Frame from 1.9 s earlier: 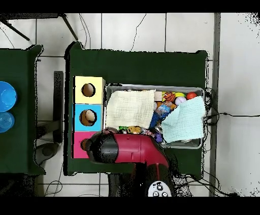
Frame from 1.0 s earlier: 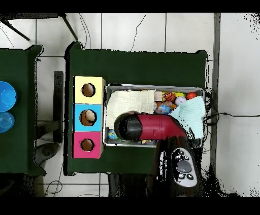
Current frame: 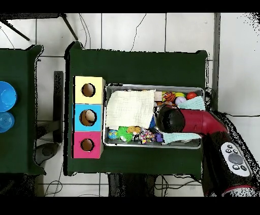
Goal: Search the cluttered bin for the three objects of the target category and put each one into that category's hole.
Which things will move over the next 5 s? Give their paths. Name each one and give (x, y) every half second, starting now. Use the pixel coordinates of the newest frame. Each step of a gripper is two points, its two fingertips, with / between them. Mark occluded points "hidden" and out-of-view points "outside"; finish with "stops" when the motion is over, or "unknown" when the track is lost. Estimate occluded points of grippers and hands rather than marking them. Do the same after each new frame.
gripper: (162, 108)/(170, 107) (167, 104)/(175, 103) (165, 100)/(172, 99) (163, 97)/(171, 96) (165, 97)/(173, 95) (166, 95)/(173, 93) (166, 93)/(172, 92) (167, 92)/(167, 92) (167, 92)/(167, 92) (161, 96)/(161, 96) (148, 102)/(148, 102)

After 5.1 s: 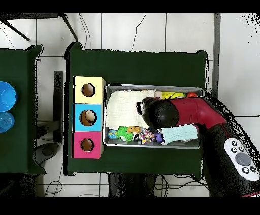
orange striped plush toy: hidden hidden (111, 115) (97, 122) (90, 133) (89, 142) (88, 143) (88, 143) (88, 144) stops
gripper: (145, 103)/(145, 103) (121, 105)/(122, 105) (110, 110)/(111, 110) (96, 117)/(96, 117) (90, 132)/(90, 132) (87, 137)/(87, 137) (85, 137)/(85, 137) (87, 137)/(87, 137) (86, 139)/(86, 139) (85, 141)/(85, 141) (85, 142)/(85, 142)

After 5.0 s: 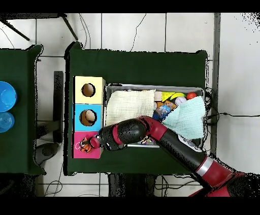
gripper: (85, 142)/(85, 142) (85, 144)/(85, 144) (82, 146)/(87, 142) (83, 146)/(88, 142) (83, 146)/(89, 142) (83, 147)/(89, 142) (83, 148)/(89, 142) (83, 147)/(88, 141) (85, 148)/(90, 142) stops

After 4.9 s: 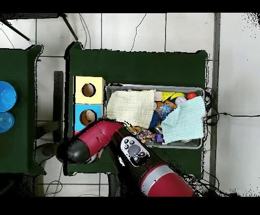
gripper: (86, 149)/(92, 143) (86, 149)/(92, 143) (85, 148)/(92, 143) (85, 148)/(92, 142) (87, 145)/(94, 140) (91, 141)/(98, 136) (93, 140)/(101, 136) (95, 140)/(103, 136) (97, 139)/(105, 135) (94, 139)/(102, 135) (89, 137)/(96, 133)

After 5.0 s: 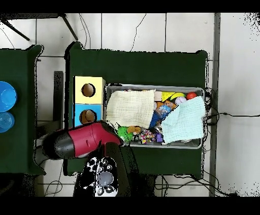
gripper: (89, 137)/(97, 133) (87, 135)/(95, 131) (89, 133)/(89, 133) (90, 141)/(90, 141) (89, 142)/(89, 142) (87, 140)/(87, 140) (88, 145)/(88, 145) (89, 147)/(89, 147) (88, 146)/(88, 146) (88, 144)/(88, 144) (90, 147)/(90, 147)

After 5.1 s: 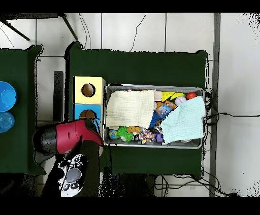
gripper: (92, 147)/(92, 147) (98, 140)/(98, 140) (122, 125)/(122, 125) (152, 112)/(152, 112) (149, 116)/(149, 116) (134, 115)/(134, 115) (125, 121)/(128, 120) (121, 125)/(129, 123) (125, 127)/(132, 125) (127, 130)/(134, 127) (127, 133)/(134, 130)

